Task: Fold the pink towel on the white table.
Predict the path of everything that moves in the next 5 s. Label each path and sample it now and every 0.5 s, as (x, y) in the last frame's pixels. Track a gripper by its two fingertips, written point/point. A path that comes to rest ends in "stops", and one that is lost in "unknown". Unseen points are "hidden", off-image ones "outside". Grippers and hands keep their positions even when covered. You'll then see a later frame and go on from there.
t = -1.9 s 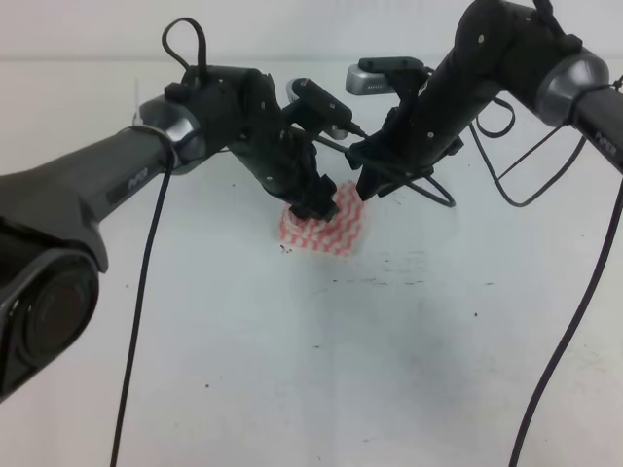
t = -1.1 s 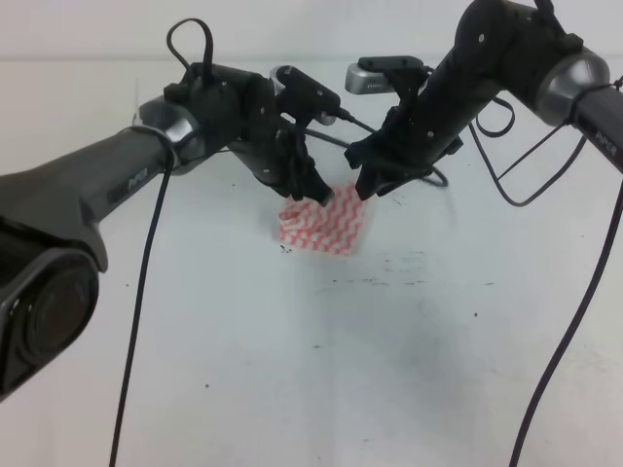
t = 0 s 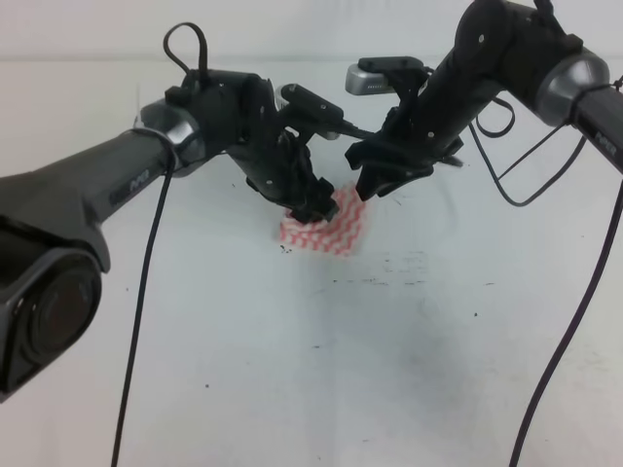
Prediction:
pink zigzag towel: (324, 220) (324, 220) (322, 219) (313, 216) stops
left gripper: (324, 221)/(330, 218) (327, 220)/(333, 216) (313, 213)/(319, 209) (301, 193)/(307, 189) (304, 190)/(318, 186) (308, 196)/(327, 194) (312, 205)/(329, 205) (312, 201)/(325, 199) (309, 200)/(317, 198) (307, 197)/(314, 195) (301, 192)/(308, 190)

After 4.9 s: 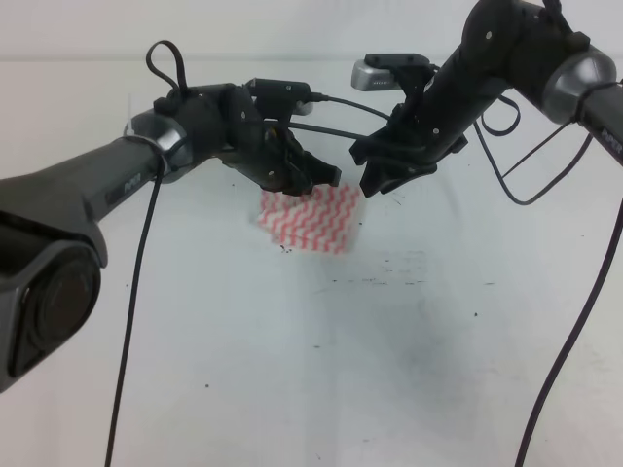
left gripper: (303, 196)/(310, 194) (295, 176)/(302, 174) (283, 174)/(290, 172) (269, 178)/(275, 176) (262, 181)/(270, 180) (244, 150)/(257, 149) (211, 103)/(230, 101) outside outside outside outside
right gripper: (363, 194)/(368, 197) (363, 194)/(368, 197) (361, 194)/(366, 197) (352, 196)/(357, 199) (343, 202)/(349, 205) (348, 189)/(354, 193) (357, 163)/(363, 168) outside outside outside outside

